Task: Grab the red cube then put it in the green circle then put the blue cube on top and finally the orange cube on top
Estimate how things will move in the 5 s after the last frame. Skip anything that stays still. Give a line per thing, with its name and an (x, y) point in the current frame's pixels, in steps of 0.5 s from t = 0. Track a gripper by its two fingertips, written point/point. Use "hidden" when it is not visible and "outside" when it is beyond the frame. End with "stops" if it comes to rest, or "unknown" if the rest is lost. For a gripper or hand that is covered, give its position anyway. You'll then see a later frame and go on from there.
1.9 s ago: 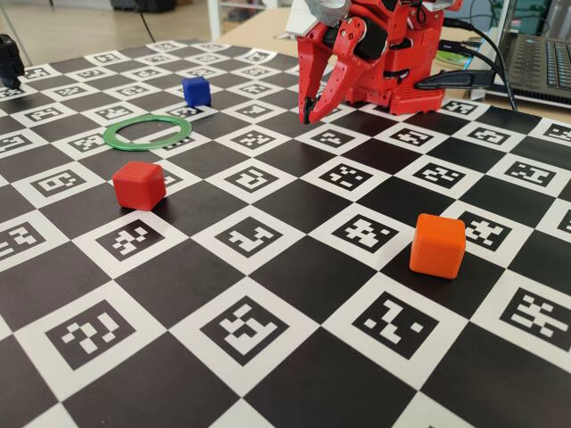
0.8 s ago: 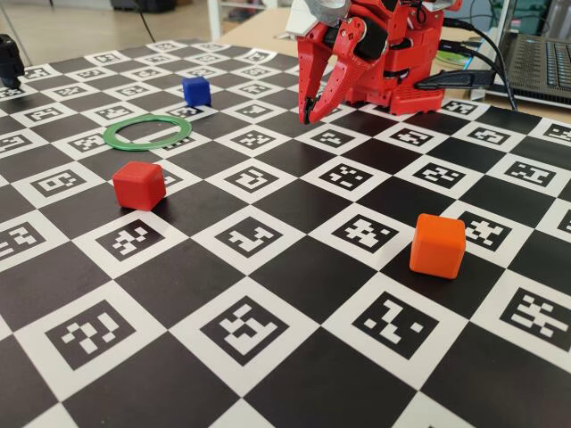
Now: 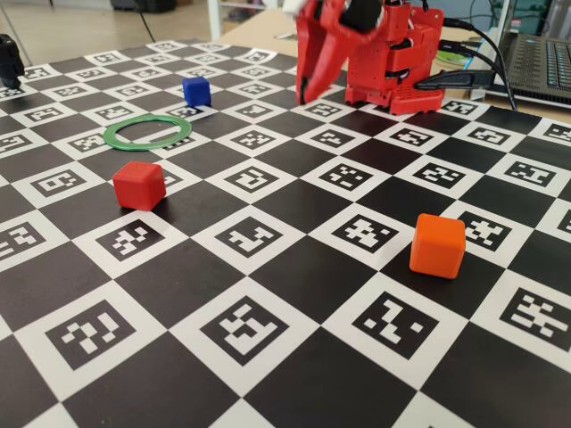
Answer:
red cube: (139, 185) (139, 185) (139, 185) (139, 185) (139, 185) (139, 185) (139, 185) (139, 186) (139, 187) (142, 155) (151, 91)
red robot gripper: (304, 103)/(299, 103) (262, 56)/(263, 56) (210, 34)/(227, 31) (120, 113)/(192, 99) (68, 179)/(170, 156) (77, 211)/(167, 181) (92, 221)/(164, 184) (107, 226)/(161, 187) (122, 218)/(156, 189) (131, 181)/(159, 158) (136, 112)/(168, 98)

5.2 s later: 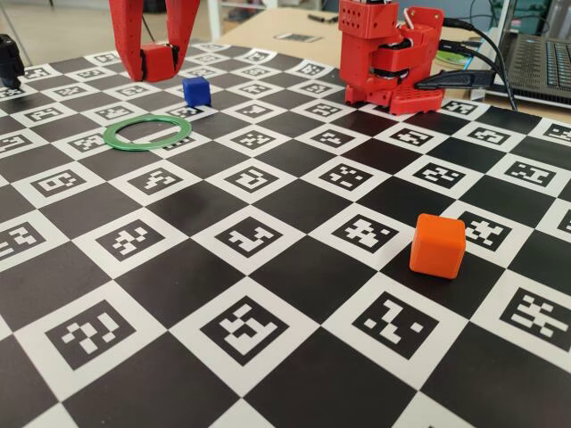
red cube: (155, 62) (153, 91) (151, 114) (150, 119) stops
red robot gripper: (139, 80)/(173, 71) (138, 108)/(171, 99) (137, 133)/(169, 121) (132, 139)/(169, 126) (121, 142)/(169, 126) (104, 103)/(159, 93) (96, 33)/(164, 35) (149, 62)/(209, 58) (158, 92)/(217, 87) (158, 103)/(219, 97) (157, 103)/(216, 98)

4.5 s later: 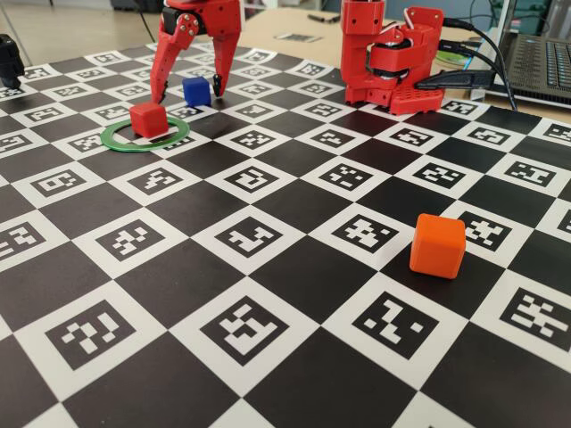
blue cube: (196, 92) (196, 92) (186, 78) (161, 42) (148, 37) (146, 56) (148, 77) (148, 87) (146, 90) stops
red robot gripper: (158, 103)/(219, 97) (157, 103)/(216, 98) (151, 89)/(204, 85) (138, 54)/(178, 50) (129, 51)/(165, 45) (127, 72)/(163, 62) (129, 93)/(164, 82) (128, 103)/(163, 92) (126, 105)/(162, 94) (120, 110)/(163, 100) (114, 91)/(176, 80)

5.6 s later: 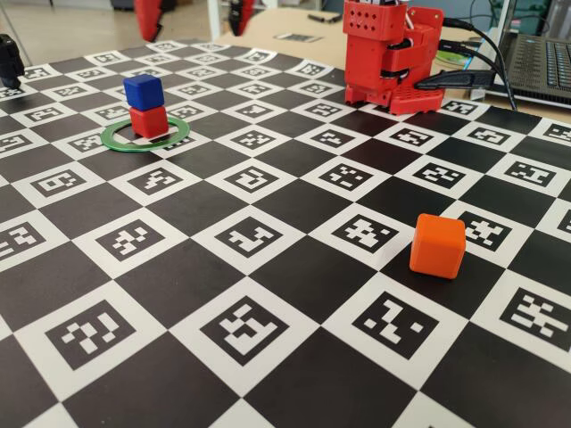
orange cube: (437, 246) (437, 246) (437, 246) (437, 246) (437, 246) (437, 246) (437, 246) (438, 221) (272, 103) (164, 37) (155, 30)
red robot gripper: (151, 41)/(237, 36) (238, 117)/(311, 96) (326, 192)/(384, 157) (413, 267)/(458, 218) (425, 273)/(456, 226) (436, 279)/(454, 235) (448, 284)/(452, 243) (449, 251)/(453, 215) (259, 119)/(291, 94) (146, 47)/(186, 39) (140, 40)/(176, 32)

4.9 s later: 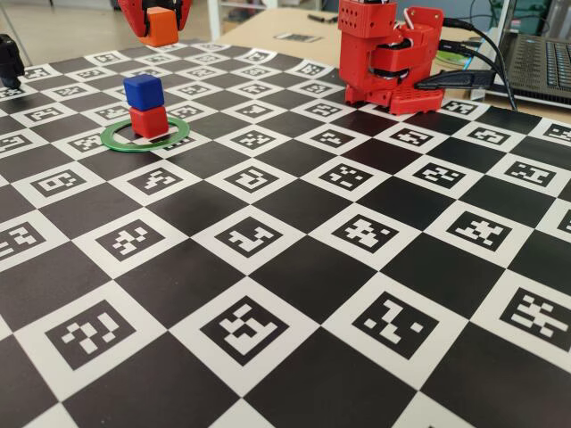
orange cube: (158, 27) (145, 43) (138, 49) (130, 56) (132, 59) (134, 63) (136, 63) stops
red robot gripper: (143, 37)/(178, 29) (131, 53)/(166, 45) (123, 59)/(158, 51) (114, 66)/(151, 58) (116, 69)/(152, 61) (117, 72)/(153, 64) outside outside (255, 80)/(260, 79) (271, 97)/(273, 97) (292, 119)/(288, 119)

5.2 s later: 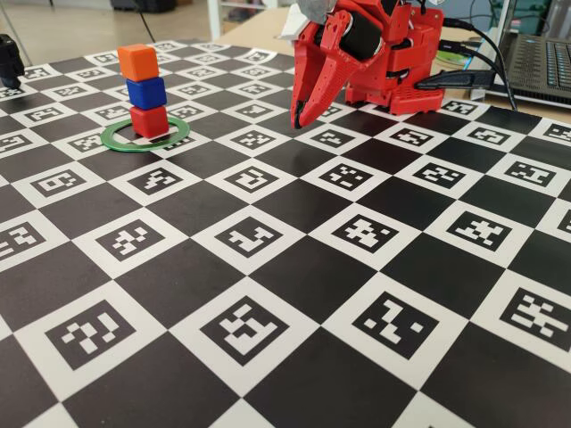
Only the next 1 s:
red robot gripper: (300, 128)/(294, 128) (317, 125)/(310, 126) (316, 125)/(309, 125)

